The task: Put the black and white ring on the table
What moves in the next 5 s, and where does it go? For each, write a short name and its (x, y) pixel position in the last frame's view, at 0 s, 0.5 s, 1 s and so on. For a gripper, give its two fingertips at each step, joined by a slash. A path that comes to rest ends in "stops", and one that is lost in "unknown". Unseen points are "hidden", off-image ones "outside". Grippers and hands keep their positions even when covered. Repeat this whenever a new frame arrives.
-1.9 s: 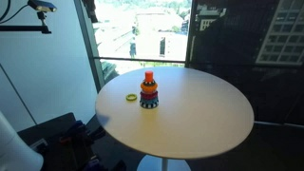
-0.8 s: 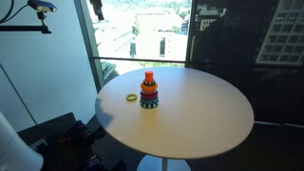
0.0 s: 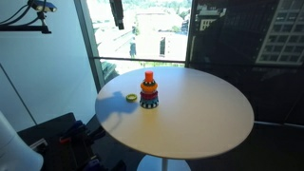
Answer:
gripper: (121, 30)/(118, 27) (128, 41)/(125, 39) (134, 47)/(131, 44) (134, 48)/(131, 45) (137, 56)/(134, 52) (142, 67)/(140, 62) (147, 75)/(145, 70) (147, 79)/(146, 73) (146, 82)/(145, 77) (146, 85)/(146, 79) (147, 85)/(147, 79)

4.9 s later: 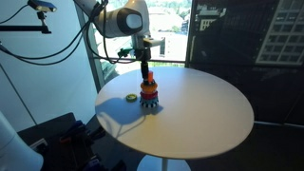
black and white ring: (149, 82) (149, 82) (150, 82) (150, 80) (151, 73) (151, 67) (143, 65) (137, 71) (133, 81) (132, 89) (132, 94)
gripper: (147, 85)/(147, 79) (147, 85)/(147, 79) (147, 86)/(148, 80) (148, 85)/(148, 80) (149, 77)/(150, 72) (149, 71)/(150, 66) (141, 67)/(142, 62) (134, 73)/(135, 68) (130, 84)/(132, 79) (128, 92)/(129, 88) (129, 97)/(130, 92)

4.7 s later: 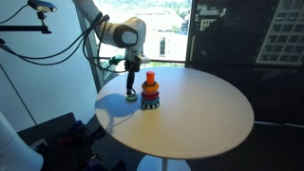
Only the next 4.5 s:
black and white ring: (132, 93) (133, 96) (134, 99) (134, 102) stops
gripper: (129, 94)/(130, 90) (130, 98)/(131, 94) (130, 100)/(131, 95) (131, 99)/(132, 93) (130, 97)/(132, 92) (134, 86)/(135, 82) (136, 70)/(137, 67) (143, 55)/(141, 53) (146, 40)/(142, 39) (137, 29)/(134, 29)

